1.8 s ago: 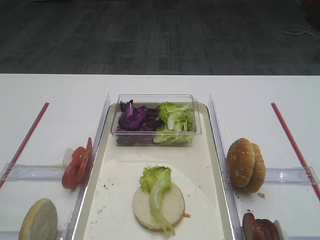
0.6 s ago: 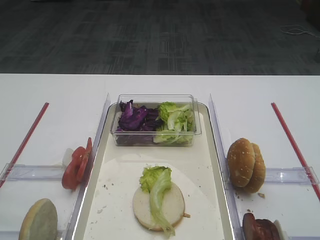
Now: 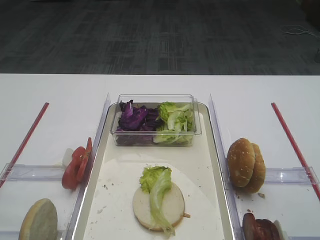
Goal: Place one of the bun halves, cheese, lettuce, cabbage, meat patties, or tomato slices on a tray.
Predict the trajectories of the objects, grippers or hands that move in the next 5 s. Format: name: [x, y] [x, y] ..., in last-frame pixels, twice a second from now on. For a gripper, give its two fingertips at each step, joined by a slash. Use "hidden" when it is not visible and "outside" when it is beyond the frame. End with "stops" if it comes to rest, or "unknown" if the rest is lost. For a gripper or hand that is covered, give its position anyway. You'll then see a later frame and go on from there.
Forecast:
robot's right gripper: outside outside [308, 176]/outside [255, 212]/[298, 212] [237, 203]/[277, 206] [229, 208]/[269, 210] [225, 211]/[264, 213] [223, 222]/[261, 224] [219, 229]/[255, 230] [218, 233]/[253, 233] [232, 234]/[257, 233]

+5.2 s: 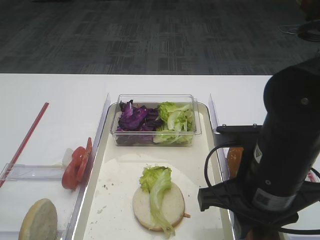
round pink meat slice: [250, 229] hidden hidden hidden hidden hidden [250, 229] [237, 223] [200, 210] [165, 202] [145, 200]
robot's right gripper: [239, 234]/[257, 233] [247, 233]/[255, 232] [249, 235]/[257, 234] [249, 234]/[257, 234] [250, 234]/[258, 234] [252, 234]/[259, 234] [254, 230]/[261, 230] [243, 230]/[249, 230] [198, 196]/[204, 197] [166, 197]/[171, 198] [147, 191]/[152, 192]

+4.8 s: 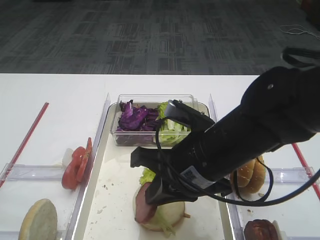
round pink meat slice: [146, 203] [145, 195] [146, 195] [148, 194] [152, 195] [157, 197] [159, 197] stops
robot's right gripper: [149, 198]/[154, 199] [151, 186]/[156, 188] [150, 188]/[154, 190] [152, 187]/[156, 189] [152, 185]/[159, 189] [151, 188]/[169, 195] [164, 185]/[184, 189] [175, 154]/[197, 156] [181, 112]/[203, 112] [189, 104]/[212, 105] [249, 79]/[272, 80]

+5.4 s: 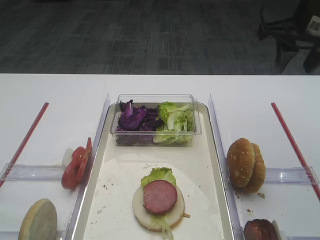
robot's right gripper: [280, 70]/[303, 70] [301, 87]/outside outside outside outside stops

